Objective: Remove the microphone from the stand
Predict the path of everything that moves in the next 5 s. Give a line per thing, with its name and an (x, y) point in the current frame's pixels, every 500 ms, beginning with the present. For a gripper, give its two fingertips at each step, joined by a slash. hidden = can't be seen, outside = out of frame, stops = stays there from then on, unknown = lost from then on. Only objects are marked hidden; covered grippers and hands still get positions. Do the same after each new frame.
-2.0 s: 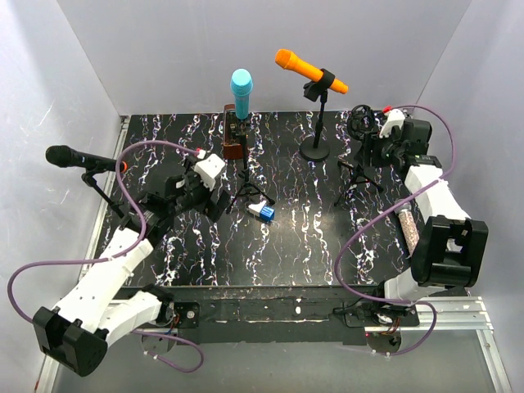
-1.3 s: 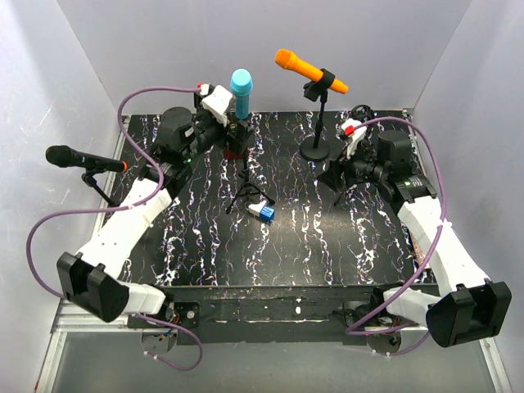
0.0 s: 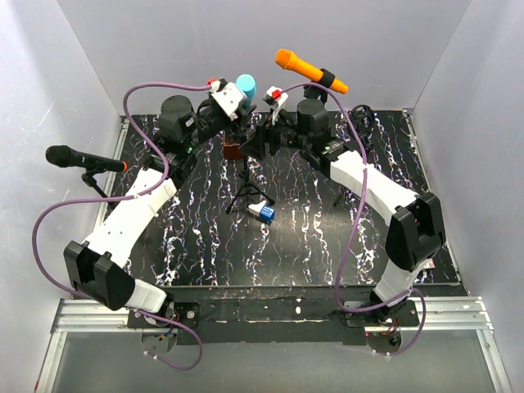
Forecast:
light blue microphone: (245, 107) (241, 104) (239, 100) (239, 96) (240, 98) (244, 105) (278, 119) (313, 134) (348, 206) (377, 229) (380, 237)
robot's left gripper: (247, 94)/(255, 104) (243, 93)/(252, 102) (241, 86)/(250, 95) (241, 82)/(250, 92) (242, 83)/(250, 94) (254, 112)/(260, 121) (244, 104)/(261, 124) (242, 95)/(262, 123) (227, 99)/(250, 129) (213, 111)/(236, 141) (196, 118)/(217, 151)
robot's right gripper: (239, 148)/(249, 137) (238, 144)/(240, 142) (237, 144)/(239, 141) (235, 150)/(242, 141) (249, 144)/(258, 126) (241, 140)/(248, 121) (241, 138)/(243, 132) (310, 159)/(315, 150) (357, 235)/(363, 229) (381, 253)/(389, 251) (379, 255)/(393, 253)

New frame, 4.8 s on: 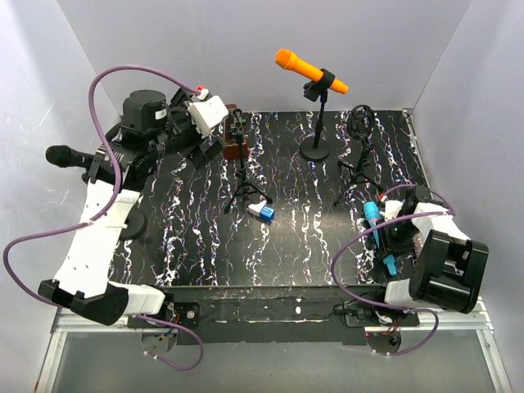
black tripod microphone stand: (243, 168) (243, 168) (243, 168) (243, 168) (243, 168) (243, 167) (240, 166) (243, 175) (238, 188) stops
robot's left gripper: (198, 115)/(220, 147) (207, 109)/(229, 141) (235, 107)/(256, 125) (235, 107)/(255, 114) (220, 98)/(249, 102) (194, 80)/(232, 92) (202, 82)/(238, 100) (206, 97)/(225, 131) (234, 132)/(233, 162) (229, 139)/(224, 163) (227, 136)/(225, 147)
robot's right gripper: (381, 258)/(389, 257) (379, 234)/(400, 231) (372, 227)/(391, 221) (332, 200)/(347, 183) (252, 150)/(269, 132) (228, 131)/(243, 120) (231, 135)/(235, 130) (236, 151)/(237, 145) (230, 159)/(229, 153) (229, 161)/(229, 156) (231, 165)/(231, 149)

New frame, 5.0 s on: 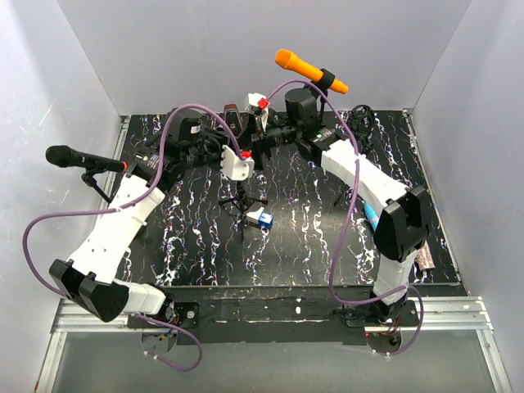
black tripod microphone stand: (241, 188) (227, 176) (213, 164) (204, 156) (204, 156) (204, 161) (238, 187) (244, 191) (243, 190) (243, 190) (246, 196)
small blue and white block: (260, 218) (265, 210) (271, 202) (275, 196) (275, 196) (275, 196) (277, 196) (280, 193) stops
robot's left gripper: (226, 135)/(224, 146) (209, 135)/(211, 143) (207, 132)/(214, 151) (173, 104)/(205, 124) (178, 117)/(209, 121) (196, 128)/(210, 130) (228, 144)/(236, 153) (242, 160)/(246, 174) (243, 162)/(246, 176) (243, 161)/(246, 176) (232, 152)/(238, 165)
robot's right gripper: (232, 165)/(231, 147) (237, 162)/(242, 147) (241, 168)/(244, 163) (244, 172)/(246, 168) (253, 173)/(255, 167) (256, 176)/(259, 170) (250, 170)/(252, 165) (249, 178)/(251, 177) (250, 183)/(251, 184) (247, 182)/(247, 183) (251, 187)/(251, 187)

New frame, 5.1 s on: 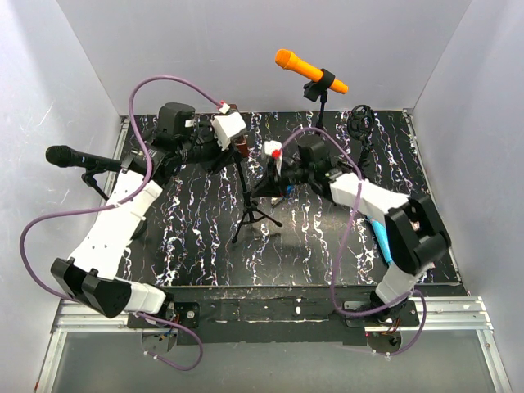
black tripod microphone stand: (247, 198) (249, 199) (249, 199) (249, 199) (250, 197) (251, 197) (251, 197) (251, 202) (252, 214) stops
robot's left gripper: (227, 149)/(234, 159) (229, 151)/(236, 161) (232, 152)/(238, 162) (233, 152)/(239, 162) (233, 151)/(239, 162) (233, 152)/(239, 163) (233, 152)/(239, 163) (234, 151)/(242, 169) (232, 145)/(247, 173) (215, 143)/(238, 171) (207, 138)/(232, 164)
robot's right gripper: (252, 192)/(252, 191) (267, 206)/(267, 182) (265, 189)/(262, 175) (258, 196)/(260, 190) (256, 203)/(262, 198) (259, 200)/(262, 191) (258, 195)/(264, 188) (269, 210)/(276, 201) (285, 205)/(291, 187) (254, 191)/(255, 172) (252, 202)/(250, 184)

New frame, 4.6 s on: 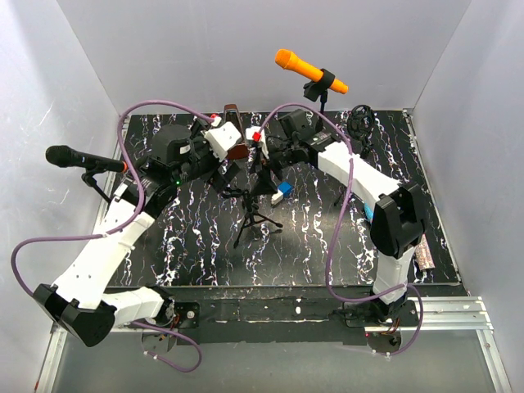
black tripod microphone stand: (251, 213) (250, 212) (250, 212) (264, 212) (310, 213) (319, 234) (322, 261) (323, 262) (321, 262) (313, 262) (316, 238)
robot's left gripper: (214, 143)/(236, 171) (206, 137)/(231, 163) (208, 137)/(233, 162) (208, 139)/(233, 162) (228, 142)/(249, 167) (237, 141)/(257, 165) (274, 167)/(274, 197) (332, 256)/(316, 277) (337, 279)/(326, 293) (331, 273)/(326, 283) (337, 229)/(338, 240)
robot's right gripper: (250, 194)/(249, 174) (252, 204)/(250, 188) (248, 204)/(248, 196) (264, 207)/(265, 199) (314, 219)/(316, 213) (341, 217)/(341, 216) (339, 198)/(340, 196) (370, 195)/(392, 196) (377, 206)/(401, 209) (371, 208)/(394, 211) (357, 216)/(376, 212)

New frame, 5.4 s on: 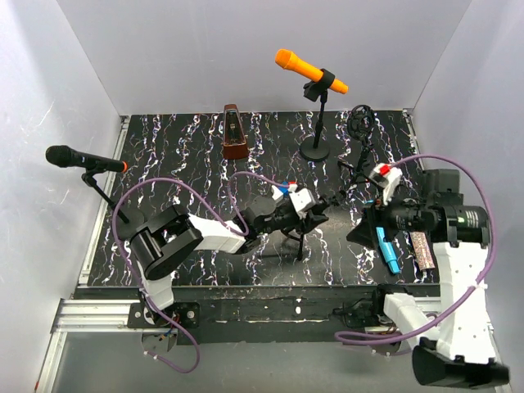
black tripod microphone stand: (307, 221) (289, 228) (270, 235) (268, 236) (268, 236) (268, 235) (285, 229) (315, 213) stops
robot's left gripper: (324, 207)/(328, 217) (296, 213)/(301, 222) (267, 204)/(282, 235) (234, 205)/(247, 240) (222, 207)/(234, 241) (222, 205)/(235, 238) (227, 203)/(240, 236) (239, 199)/(250, 231) (252, 187)/(264, 218) (272, 151)/(292, 179) (286, 117)/(310, 133)
robot's right gripper: (346, 235)/(359, 222) (337, 226)/(348, 211) (311, 228)/(317, 209) (265, 217)/(274, 196) (257, 220)/(272, 203) (270, 227)/(279, 217) (292, 219)/(300, 209) (318, 210)/(334, 197) (344, 153)/(366, 143) (336, 101)/(358, 93) (339, 87)/(362, 81)

